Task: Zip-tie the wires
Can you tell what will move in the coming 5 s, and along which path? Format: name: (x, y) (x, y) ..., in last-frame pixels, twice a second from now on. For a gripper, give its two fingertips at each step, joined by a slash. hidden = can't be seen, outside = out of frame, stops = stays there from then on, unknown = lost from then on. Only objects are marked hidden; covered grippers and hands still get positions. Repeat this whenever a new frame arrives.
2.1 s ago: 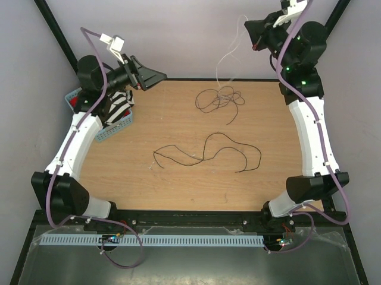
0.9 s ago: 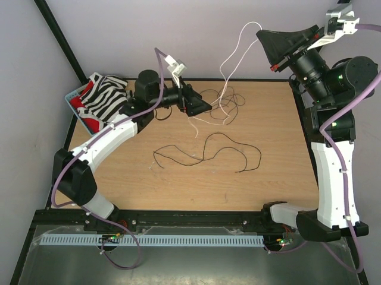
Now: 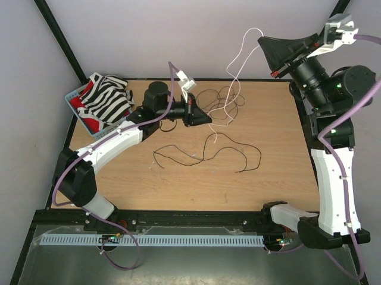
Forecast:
white wire: (233, 83) (241, 98) (231, 127) (212, 150) (208, 150) (207, 150) (209, 151) stops
robot's left gripper: (211, 119)/(211, 119) (197, 114)/(198, 114) (187, 135)/(188, 136) (170, 148)/(171, 148) (162, 152)/(162, 152) (157, 155)/(158, 155) (155, 158)/(158, 157) (152, 159)/(158, 157) (132, 134)/(147, 129) (122, 126)/(136, 121) (124, 129)/(137, 124)
robot's right gripper: (263, 36)/(263, 36) (286, 73)/(286, 73) (275, 112)/(275, 112) (247, 140)/(247, 140) (237, 145)/(237, 145) (235, 150)/(237, 149) (231, 134)/(245, 131) (231, 123)/(250, 120) (227, 106)/(245, 106) (233, 103)/(244, 103) (235, 100)/(235, 100)

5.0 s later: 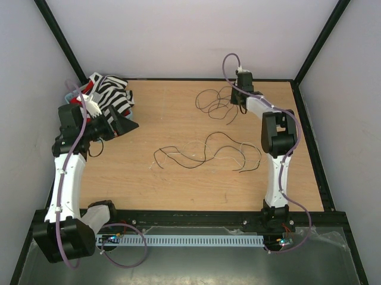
purple wire: (221, 102) (229, 86) (233, 59) (241, 56) (236, 78) (229, 100) (238, 108) (234, 103) (234, 105) (231, 102) (230, 104)
robot's left gripper: (124, 129)/(137, 124) (122, 113)/(132, 108) (131, 92)/(139, 89) (151, 95)/(160, 99) (162, 112)/(172, 121) (187, 130)/(196, 145) (199, 125)/(211, 138) (215, 132)/(222, 149) (216, 137)/(220, 154) (211, 137)/(216, 154) (220, 132)/(225, 149)
robot's right gripper: (235, 100)/(235, 100) (239, 79)/(239, 79) (250, 28)/(250, 28) (256, 14)/(256, 14) (257, 36)/(257, 36) (248, 53)/(248, 53) (257, 58)/(257, 58) (254, 59)/(254, 59) (254, 59)/(254, 59) (249, 59)/(249, 59) (248, 60)/(248, 60)

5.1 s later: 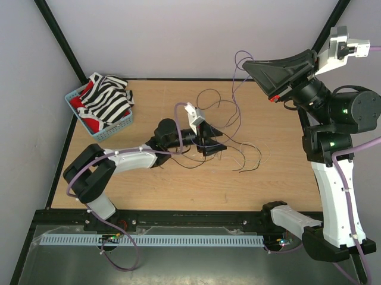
purple wire: (230, 105) (223, 105) (220, 112) (219, 125) (217, 138) (215, 148) (212, 151) (209, 150) (205, 150) stops
robot's left gripper: (223, 134)/(227, 146) (207, 139)/(207, 139) (171, 120)/(171, 120) (165, 133)/(165, 134) (153, 147)/(154, 147) (153, 149)/(154, 149) (156, 154)/(157, 154) (157, 157)/(158, 158) (155, 156)/(158, 158) (148, 149)/(161, 157) (133, 125)/(152, 135)
robot's right gripper: (247, 60)/(247, 60) (248, 61)/(248, 61) (243, 97)/(243, 97) (286, 111)/(286, 111) (280, 126)/(280, 126) (271, 134)/(271, 134) (264, 139)/(265, 139) (254, 132)/(266, 128) (247, 124)/(267, 119) (240, 119)/(259, 115) (228, 102)/(245, 99)

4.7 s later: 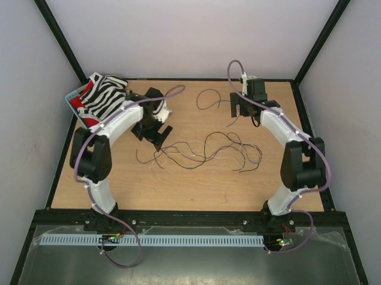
gray wire: (217, 103) (217, 104) (216, 104) (216, 101) (215, 86) (212, 85) (207, 96) stops
robot's left gripper: (142, 140)/(158, 150) (130, 122)/(150, 132) (130, 117)/(150, 130) (129, 112)/(149, 125) (128, 111)/(148, 124) (135, 119)/(154, 129) (154, 120)/(168, 131) (168, 123)/(183, 132) (181, 122)/(194, 130) (187, 123)/(200, 132) (194, 114)/(207, 122)
robot's right gripper: (235, 112)/(253, 110) (226, 103)/(243, 99) (225, 106)/(239, 101) (231, 104)/(231, 104) (234, 77)/(234, 77) (232, 67)/(232, 67) (225, 83)/(225, 83) (224, 82)/(224, 82) (224, 81)/(224, 81) stops

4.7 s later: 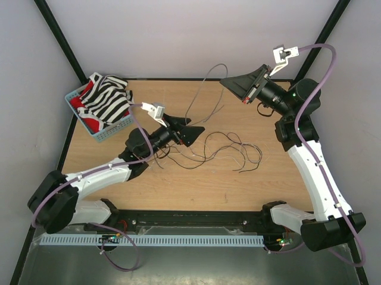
gray wire: (208, 97) (207, 96) (206, 94) (202, 101) (202, 119) (200, 142) (198, 149) (197, 152) stops
robot's left gripper: (191, 119)/(203, 127) (195, 111)/(206, 119) (192, 123)/(193, 124) (167, 122)/(167, 122) (153, 132)/(154, 132) (148, 141)/(148, 141) (149, 150)/(149, 150) (150, 156)/(151, 156) (154, 160)/(154, 160) (154, 160)/(154, 161) (152, 157)/(154, 158)
robot's right gripper: (222, 79)/(222, 79) (221, 80)/(221, 80) (229, 73)/(229, 73) (237, 86)/(237, 86) (248, 127)/(248, 127) (247, 140)/(247, 140) (243, 149)/(243, 149) (242, 152)/(242, 152) (241, 153)/(241, 153) (240, 153)/(241, 153) (236, 147)/(243, 146)

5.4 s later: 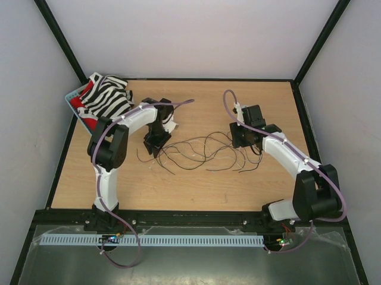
translucent white zip tie: (163, 104) (163, 104) (163, 104) (163, 104) (163, 104) (163, 104) (163, 104) (164, 103) (171, 91) (184, 93) (196, 97)
robot's left gripper: (151, 154)/(155, 157) (142, 141)/(154, 147) (127, 106)/(146, 109) (152, 109)/(161, 110) (159, 115)/(166, 116) (159, 116)/(163, 117) (160, 117)/(163, 118) (162, 118)/(163, 118) (165, 106)/(165, 106) (172, 123)/(172, 123) (184, 122)/(185, 122)
robot's right gripper: (233, 144)/(243, 142) (231, 142)/(246, 139) (234, 135)/(253, 132) (235, 135)/(254, 132) (236, 135)/(256, 132) (237, 134)/(256, 131) (237, 133)/(257, 131) (236, 133)/(255, 130) (222, 128)/(239, 126) (211, 117)/(222, 119) (194, 110)/(203, 113)

